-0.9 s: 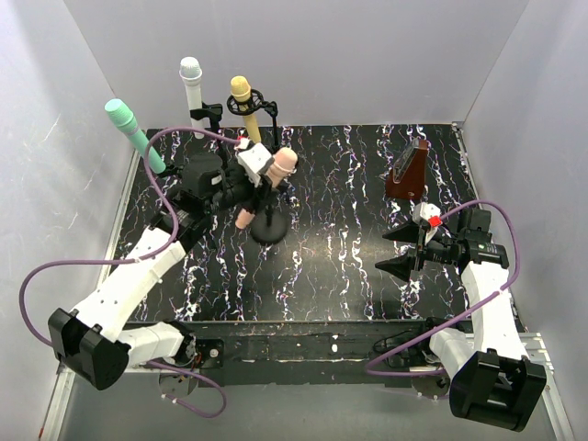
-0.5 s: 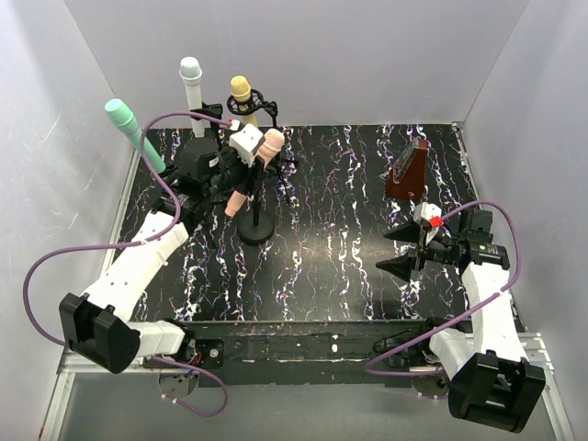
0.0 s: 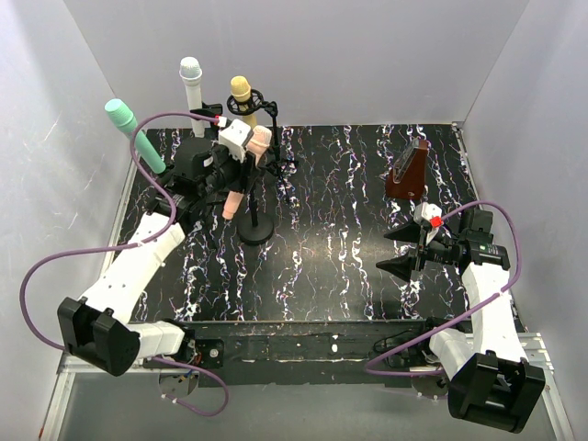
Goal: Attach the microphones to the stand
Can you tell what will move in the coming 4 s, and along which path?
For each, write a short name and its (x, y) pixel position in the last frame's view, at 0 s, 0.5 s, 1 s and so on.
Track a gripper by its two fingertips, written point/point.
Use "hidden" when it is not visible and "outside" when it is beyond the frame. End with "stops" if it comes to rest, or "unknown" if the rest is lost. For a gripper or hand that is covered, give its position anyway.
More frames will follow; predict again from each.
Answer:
robot's left gripper: (248, 162)/(259, 169) (228, 153)/(257, 168) (214, 146)/(248, 161) (189, 155)/(226, 170) (217, 209)/(241, 233) (249, 238)/(266, 257) (293, 268)/(310, 293) (280, 260)/(301, 282) unknown
robot's right gripper: (376, 263)/(384, 236) (376, 263)/(384, 236) (377, 262)/(386, 235) (382, 259)/(392, 232) (395, 240)/(413, 218) (403, 227)/(431, 218) (408, 218)/(436, 217) (413, 216)/(442, 221) unknown

